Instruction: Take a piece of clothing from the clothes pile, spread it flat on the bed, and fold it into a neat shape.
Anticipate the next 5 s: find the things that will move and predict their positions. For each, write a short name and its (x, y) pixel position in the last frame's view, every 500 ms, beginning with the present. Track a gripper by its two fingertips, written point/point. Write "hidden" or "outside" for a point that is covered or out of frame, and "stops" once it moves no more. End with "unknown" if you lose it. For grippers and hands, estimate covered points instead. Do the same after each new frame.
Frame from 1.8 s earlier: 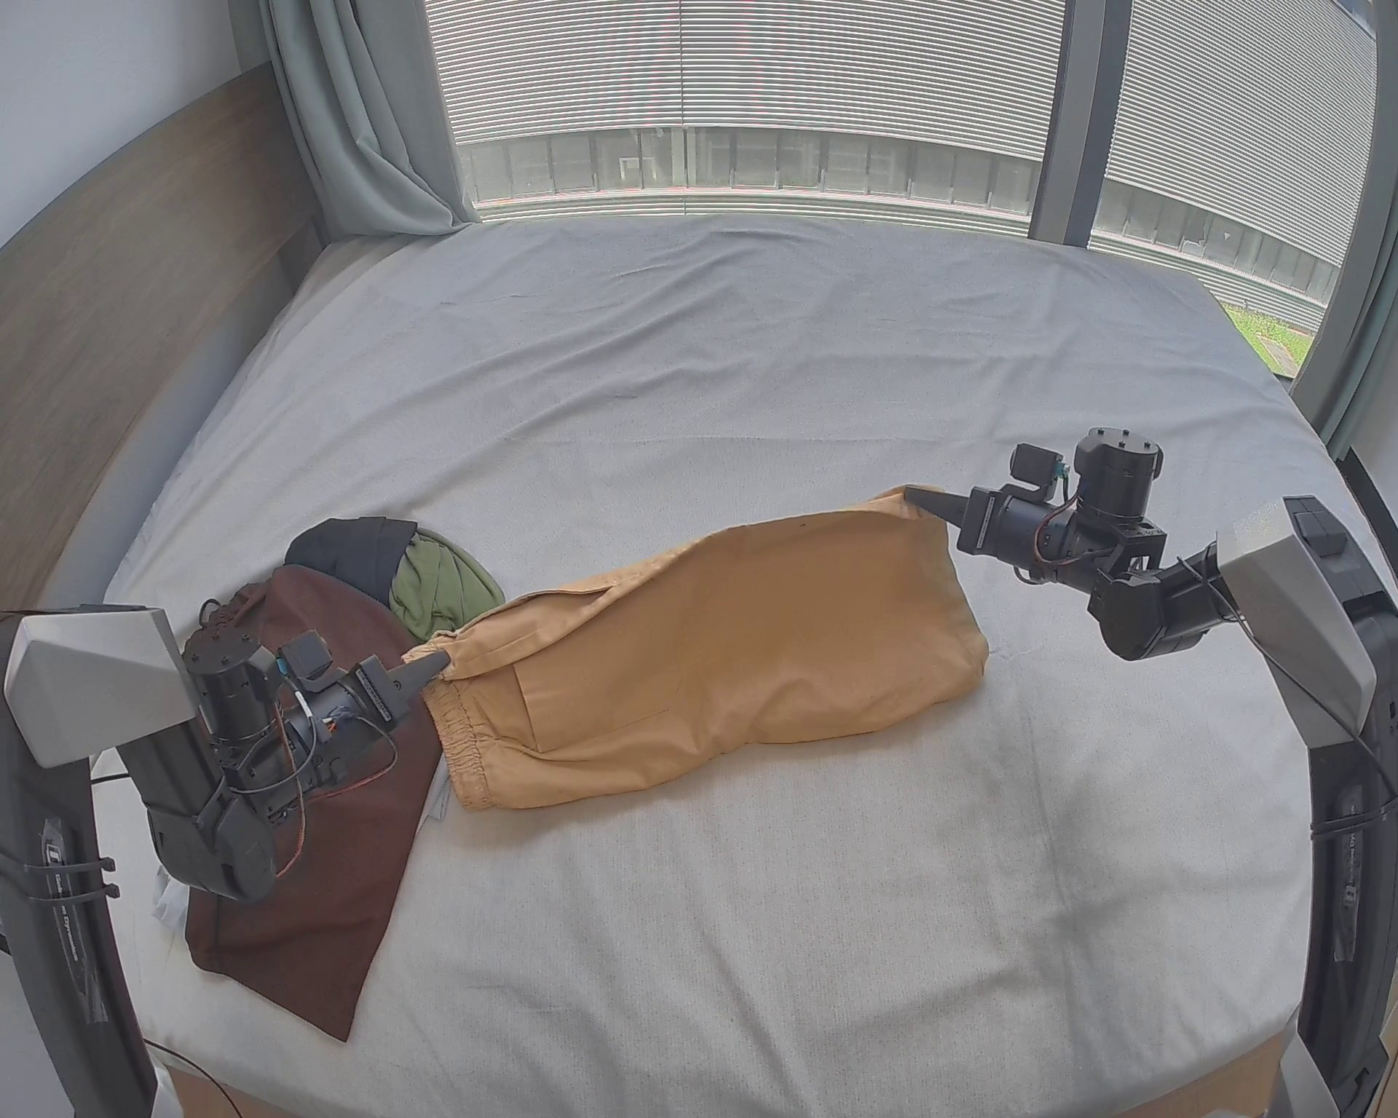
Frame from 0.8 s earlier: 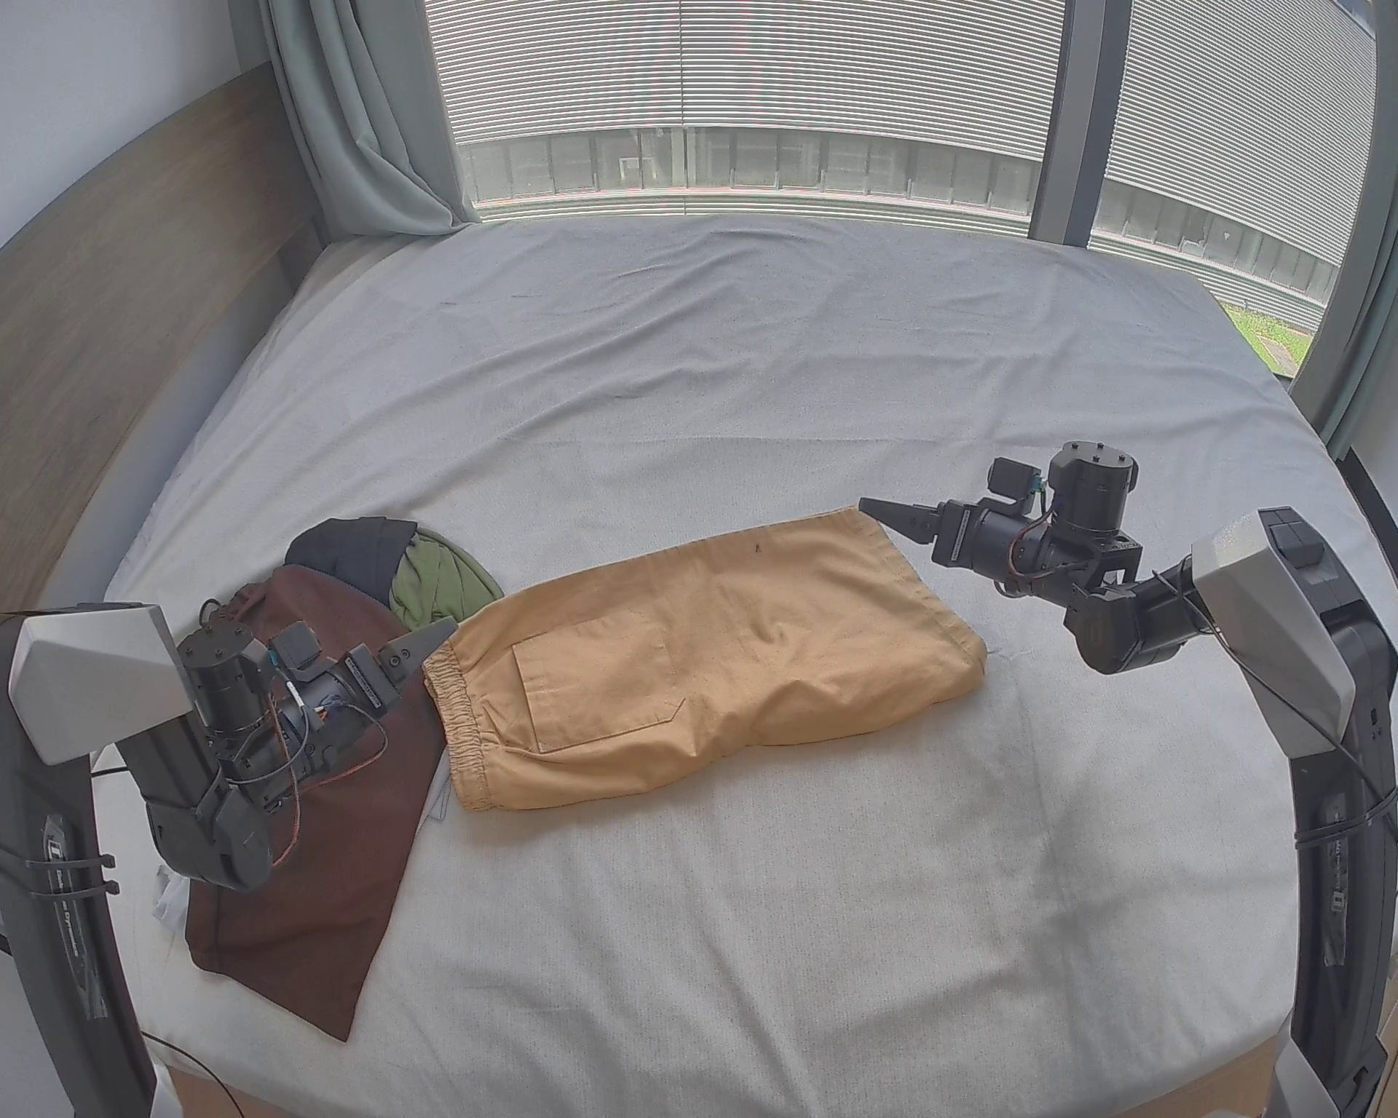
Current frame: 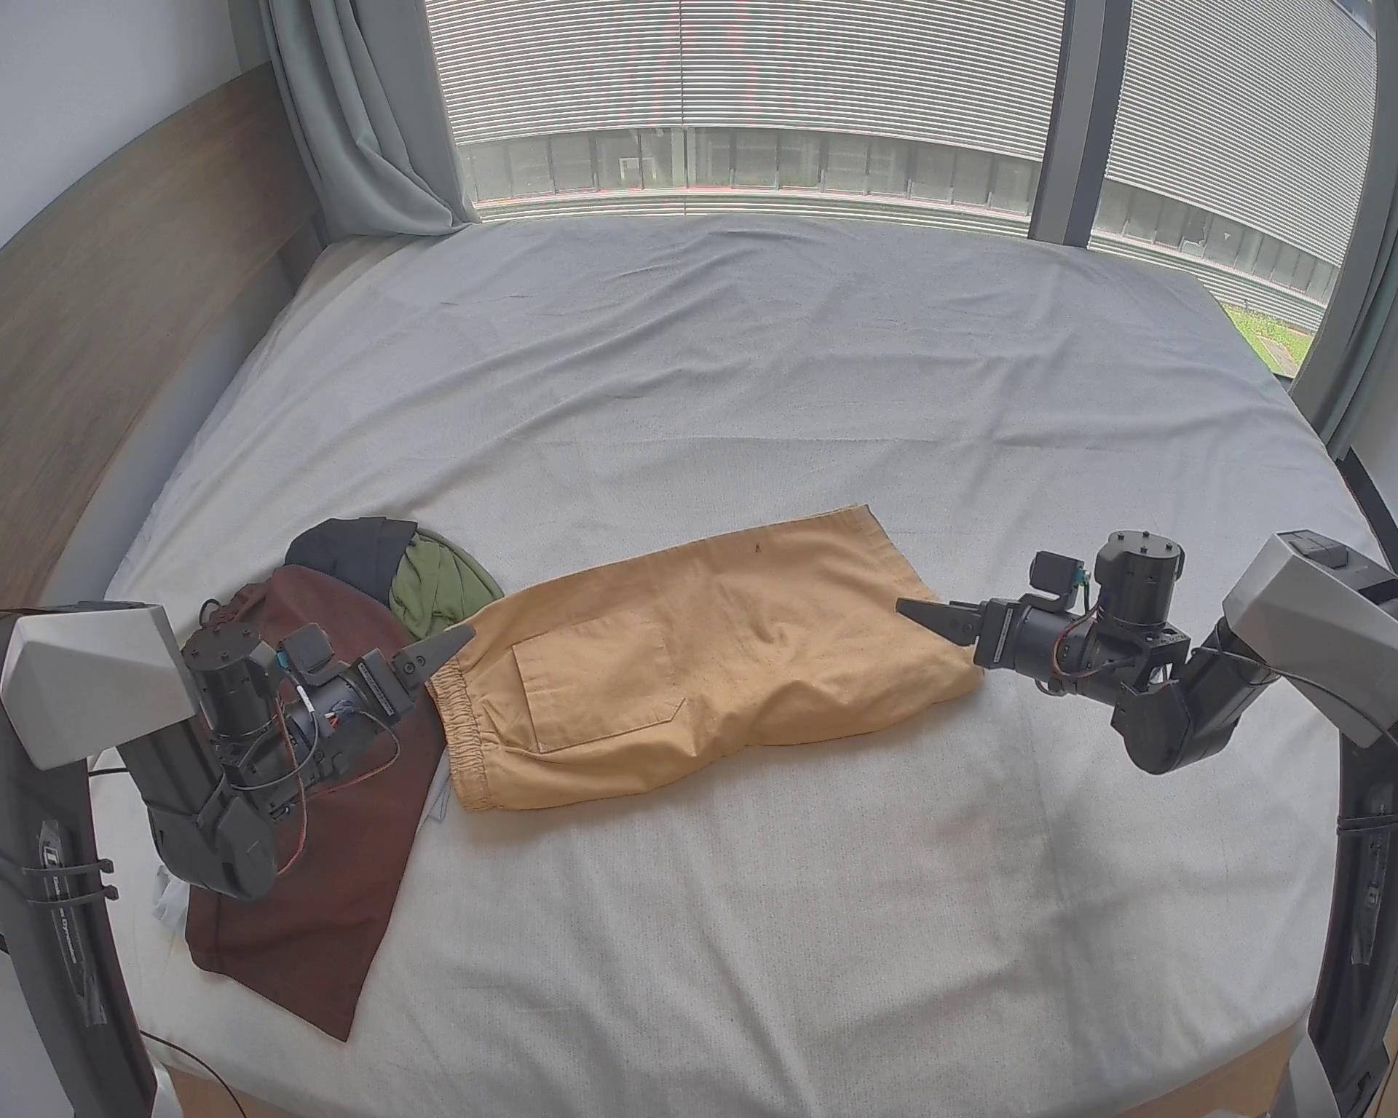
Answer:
tan shorts: (703, 657) (703, 657) (703, 657) (703, 657) (704, 658) (705, 659) (706, 659) (729, 692) (752, 725) (775, 758) (778, 762)
robot's left gripper: (425, 669)/(472, 635) (435, 678)/(486, 649) (439, 680)/(490, 652) (439, 680)/(491, 653) (439, 678)/(490, 652) (438, 678)/(489, 652) (439, 678)/(491, 653) (441, 685)/(495, 668) (445, 694)/(498, 678) (449, 699)/(507, 694) (460, 699)/(518, 695)
robot's right gripper: (901, 601)/(952, 603) (900, 663)/(952, 662) (883, 704)/(937, 701) (857, 719)/(913, 721) (790, 698)/(847, 711) (762, 692)/(817, 709) (789, 712)/(793, 714) (806, 733)/(811, 735) (838, 781)/(843, 782) (873, 824)/(878, 825) (870, 836)/(882, 837)

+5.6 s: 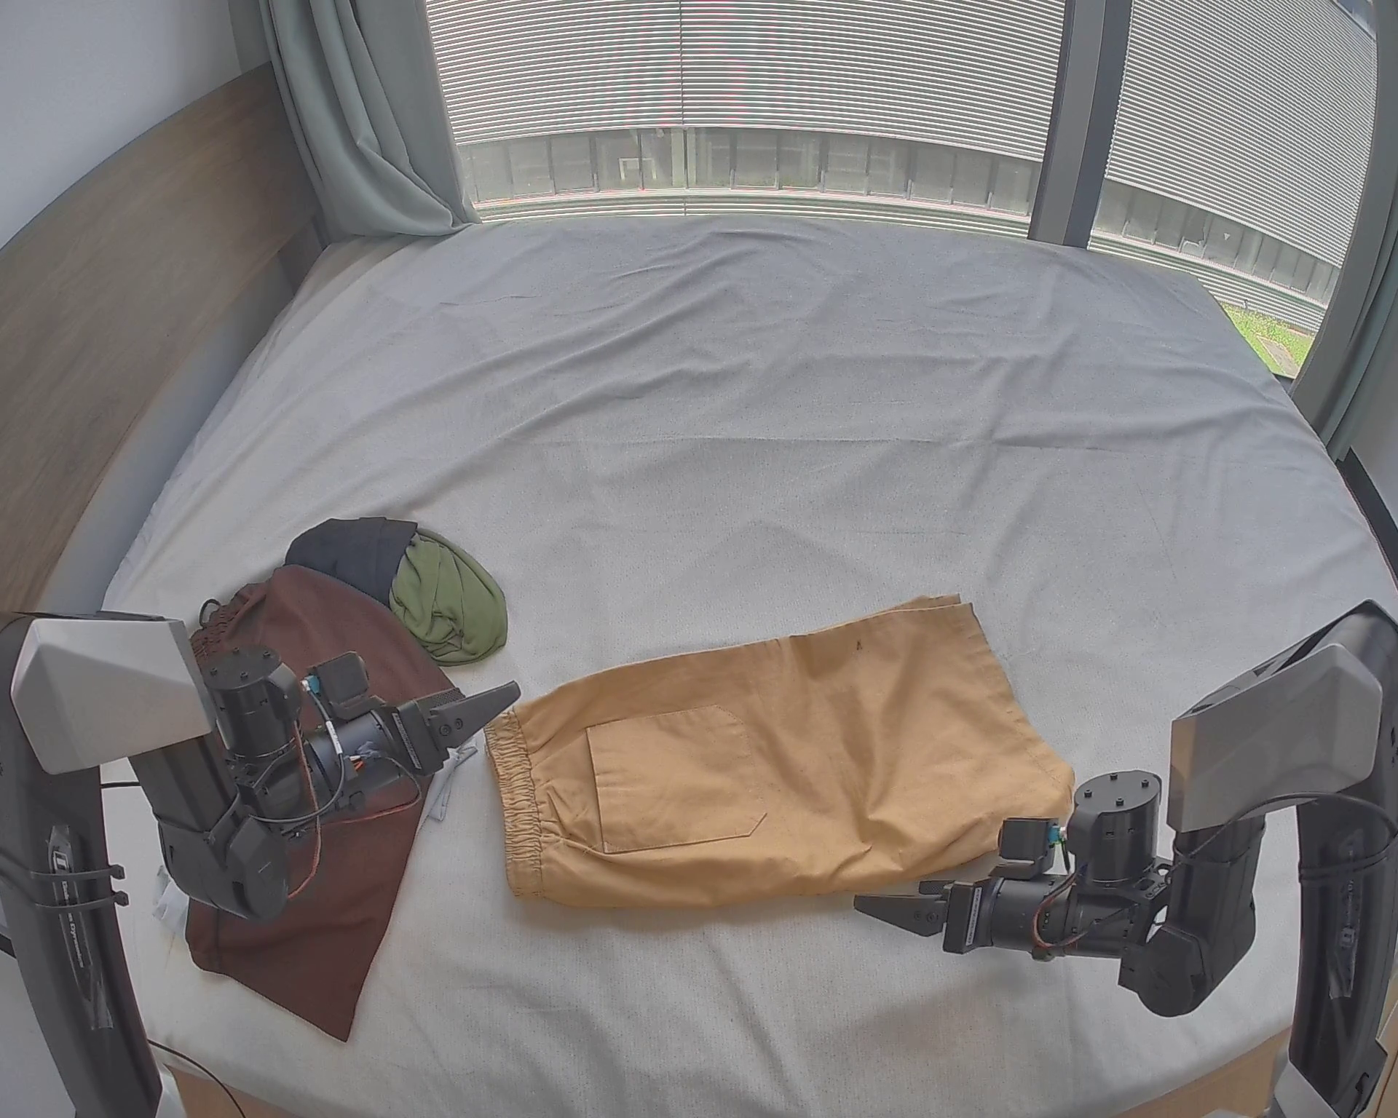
robot's left gripper: (461, 695)/(517, 693) (461, 694)/(519, 697) (471, 699)/(531, 706) (478, 737)/(538, 742) (497, 773)/(557, 777) (495, 793)/(555, 796) (506, 809)/(563, 805) (529, 797)/(588, 766) (541, 797)/(600, 767) (565, 790)/(575, 785) (573, 791)/(580, 787)
robot's right gripper: (858, 894)/(921, 882) (879, 829)/(936, 812) (883, 757)/(935, 746) (909, 730)/(959, 723) stops

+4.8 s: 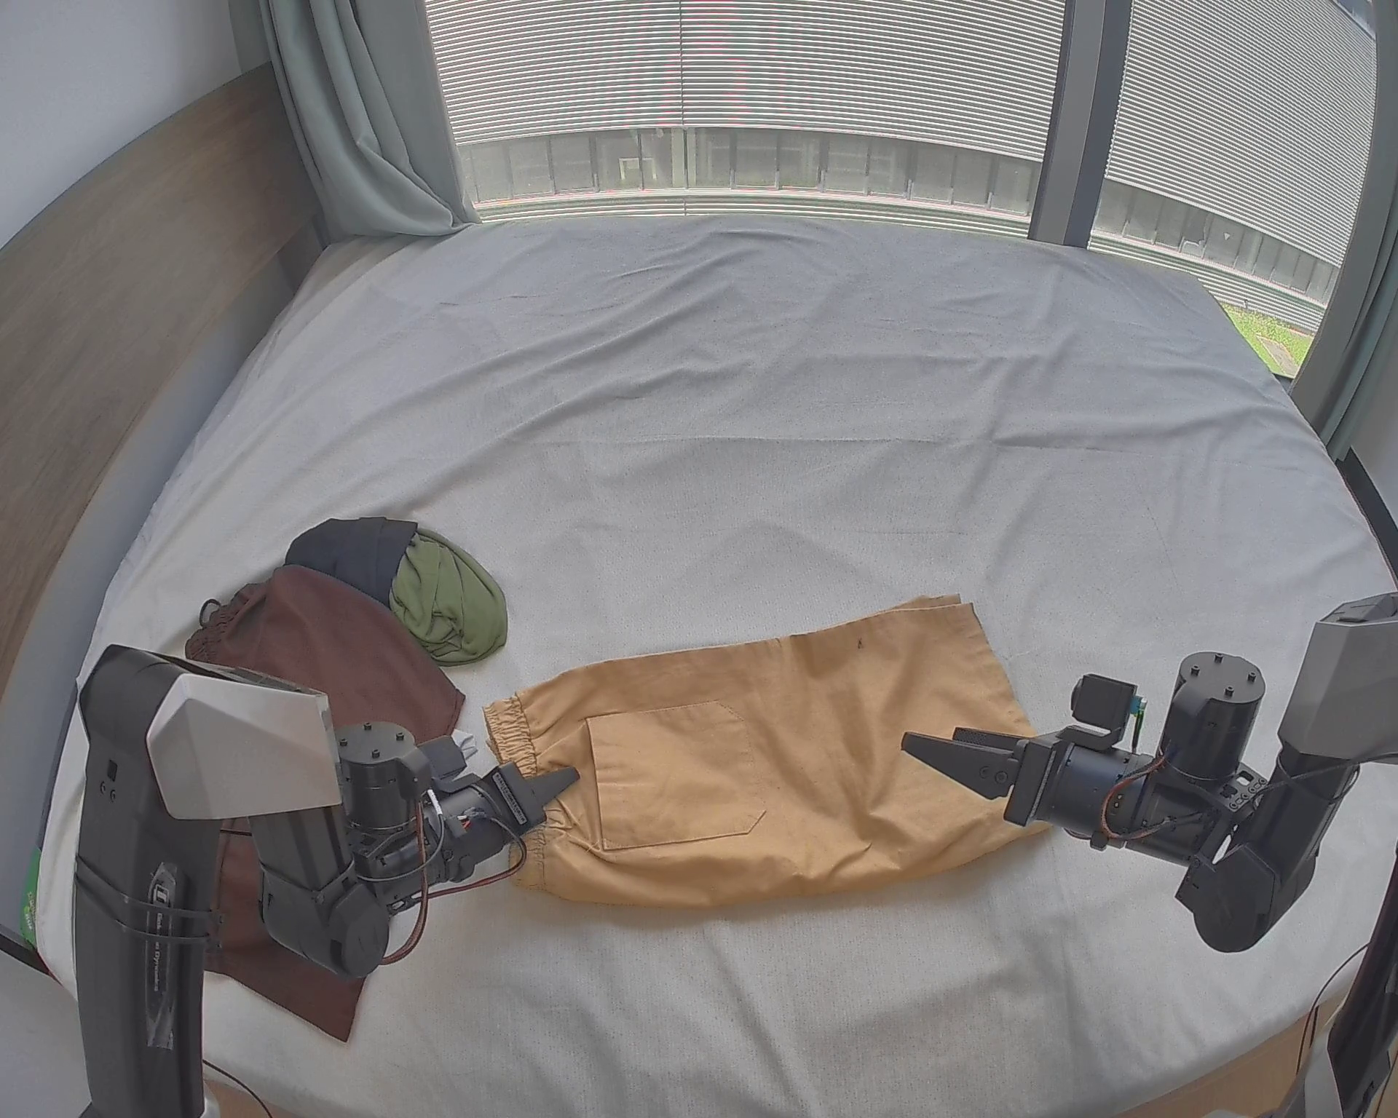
tan shorts: (780, 764) (775, 766) (759, 763) (741, 763) (727, 766) (712, 769) (711, 769) (731, 763) (752, 758) (789, 760) (821, 762)
robot's left gripper: (569, 781)/(577, 776) (557, 792)/(564, 788) (546, 774)/(552, 770) (521, 761)/(526, 757) (487, 751)/(491, 747) (476, 747)/(479, 743) (515, 723)/(520, 719) (567, 702)/(573, 698) (605, 701)/(611, 698) (676, 684)/(682, 679) (747, 691)/(753, 685)
robot's right gripper: (908, 736)/(957, 729) (908, 736)/(958, 730) (906, 741)/(956, 734) (904, 745)/(954, 737) (903, 749)/(954, 742) (894, 762)/(946, 753) (889, 766)/(941, 756) (887, 761)/(939, 751) (892, 755)/(943, 744) (898, 738)/(949, 730) (935, 701)/(983, 699)

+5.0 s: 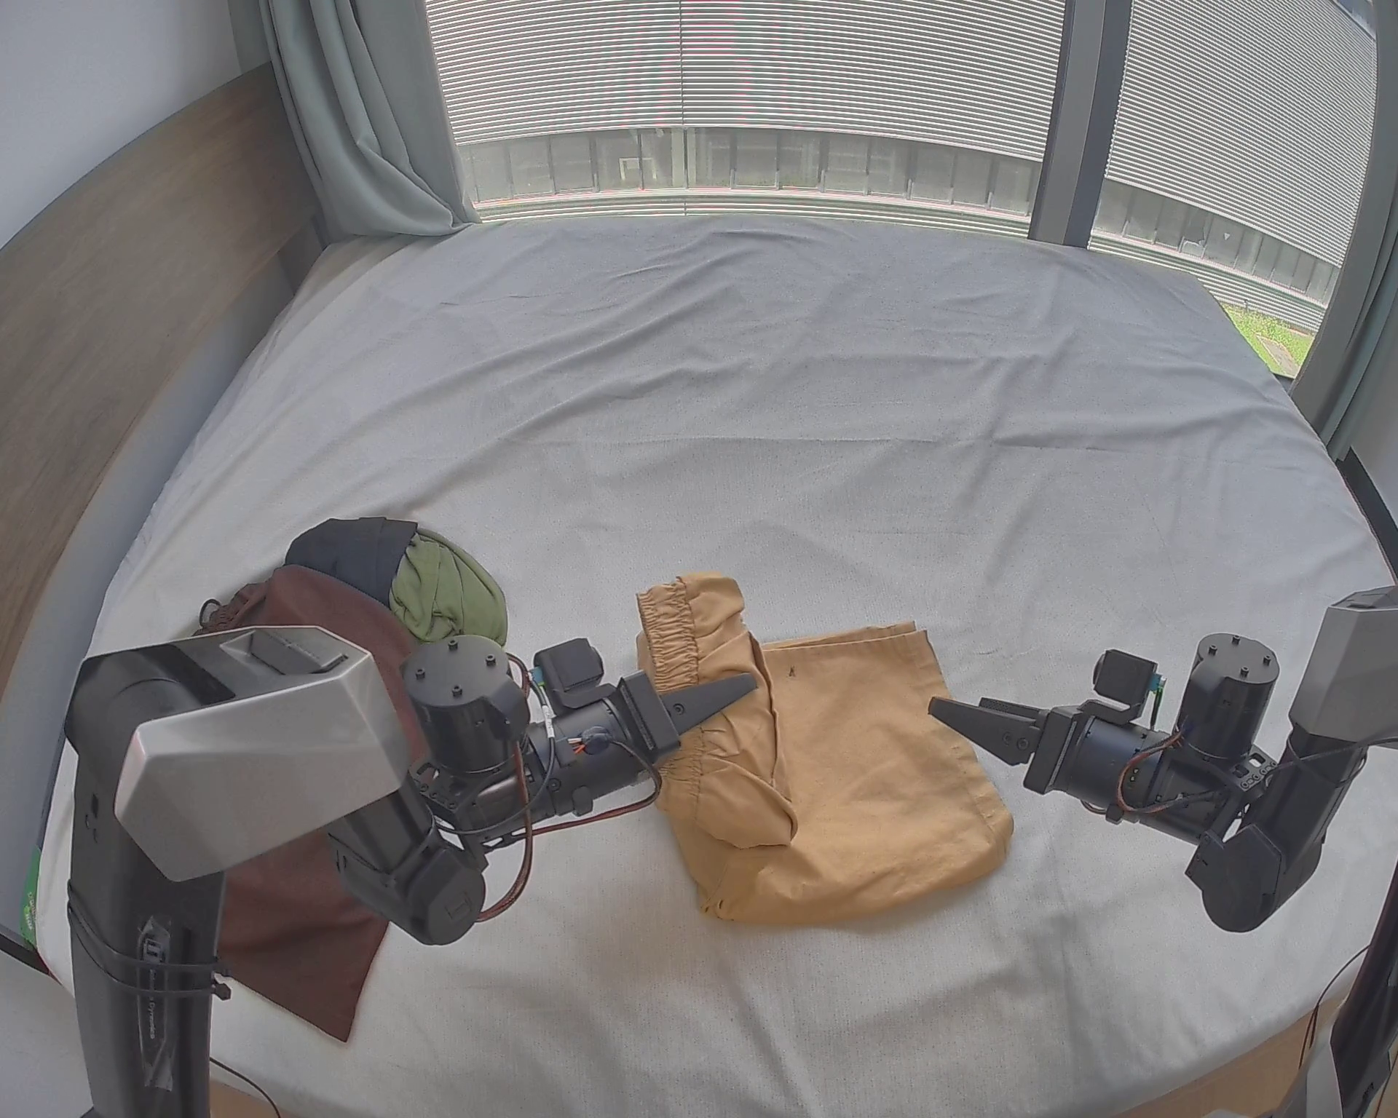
robot's left gripper: (747, 691)/(753, 685) (824, 717)/(830, 712) (836, 726)/(851, 714) (812, 727)/(857, 692) (761, 698)/(806, 664) (692, 711)/(733, 677) (571, 719)/(606, 701) (507, 725)/(540, 724) (503, 731)/(543, 747) (507, 742)/(548, 761) (508, 743)/(549, 763)
robot's right gripper: (935, 701)/(983, 699) (951, 672)/(998, 675) (953, 666)/(1000, 669) (949, 671)/(997, 674) (920, 709)/(969, 709) (884, 769)/(937, 764) (877, 827)/(936, 813) (878, 852)/(940, 836) (876, 839)/(938, 822) (861, 845)/(921, 822) (849, 871)/(913, 850)

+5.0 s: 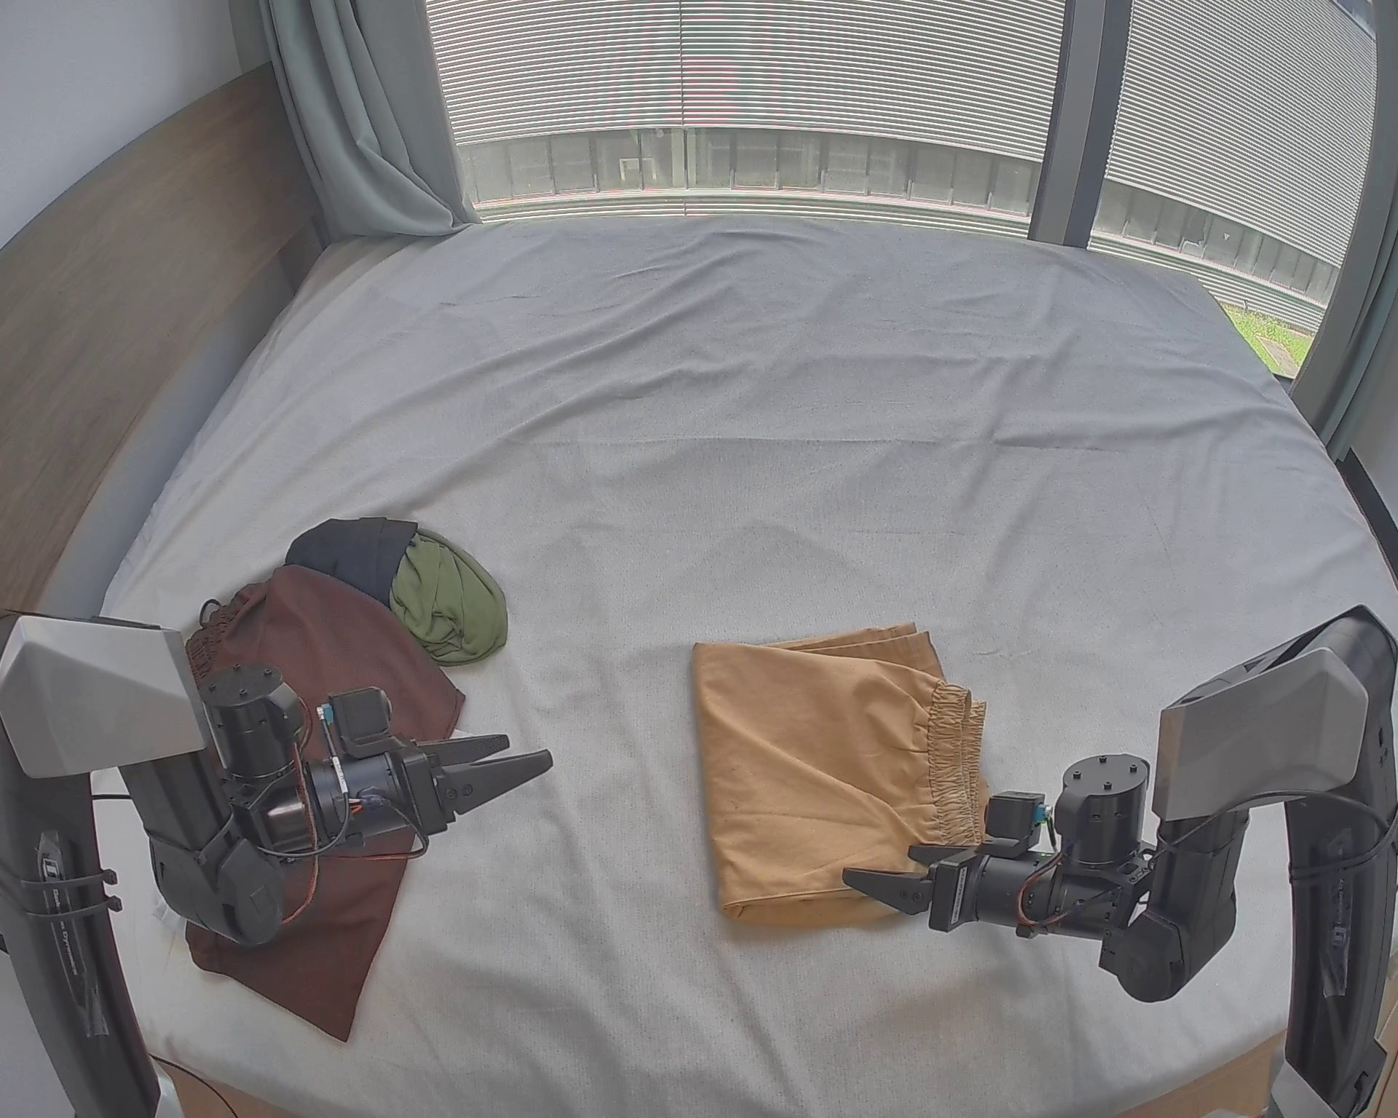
robot's left gripper: (508, 743)/(549, 763) (508, 742)/(550, 765) (507, 741)/(549, 764) (508, 743)/(550, 767) (509, 746)/(552, 771) (509, 746)/(552, 771) (509, 746)/(551, 771) (510, 747)/(552, 772) (510, 756)/(556, 798) stops
robot's right gripper: (849, 871)/(913, 850) (872, 836)/(936, 813) (925, 806)/(987, 788) (937, 814)/(999, 800) (929, 833)/(990, 819) (887, 848)/(947, 843) (878, 844)/(938, 838) (903, 841)/(914, 840) (901, 844)/(908, 843) (896, 845)/(902, 845) (895, 811)/(901, 810)

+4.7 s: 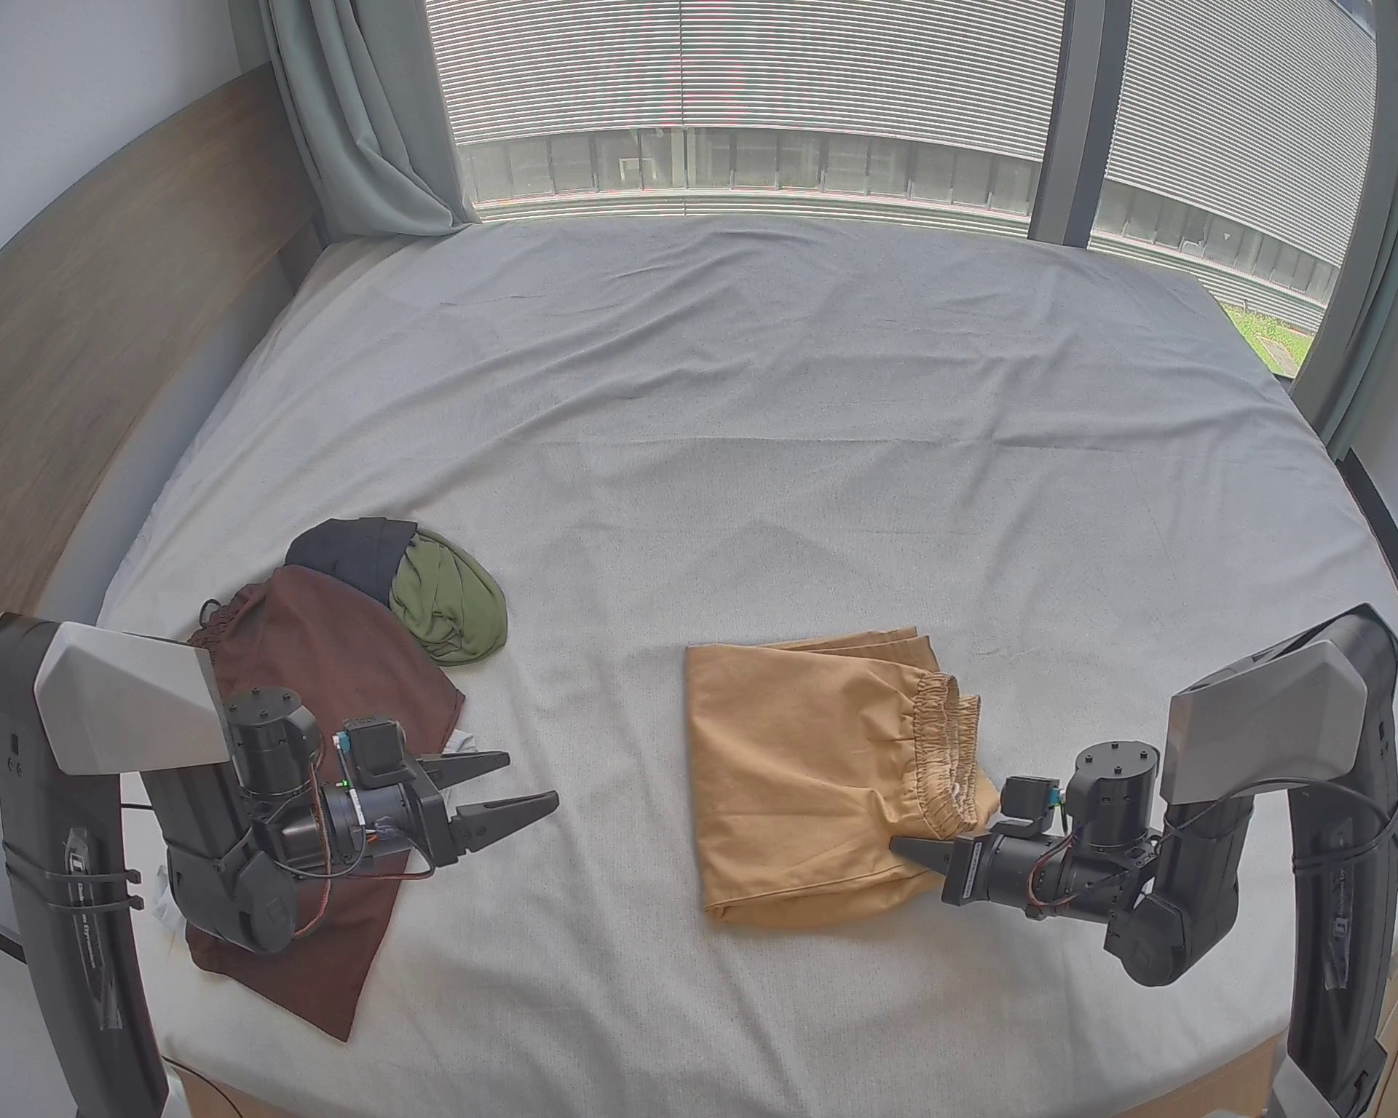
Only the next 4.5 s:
tan shorts: (834, 777) (829, 751) (823, 725) (817, 694) (817, 644) (807, 602) (784, 572) (766, 549) (772, 494) (769, 496)
robot's left gripper: (509, 760)/(555, 802) (507, 747)/(554, 790) (498, 722)/(544, 762) (497, 719)/(543, 760) (497, 720)/(543, 760) (497, 719)/(543, 759) (494, 717)/(540, 756) (486, 707)/(531, 743) stops
robot's right gripper: (893, 839)/(899, 838) (895, 783)/(901, 783) (887, 734)/(893, 734) (881, 665)/(886, 666) (885, 607)/(890, 608) (874, 515)/(878, 518) (849, 430)/(853, 435) (812, 507)/(816, 510) (819, 438)/(823, 442) (814, 416)/(818, 420)

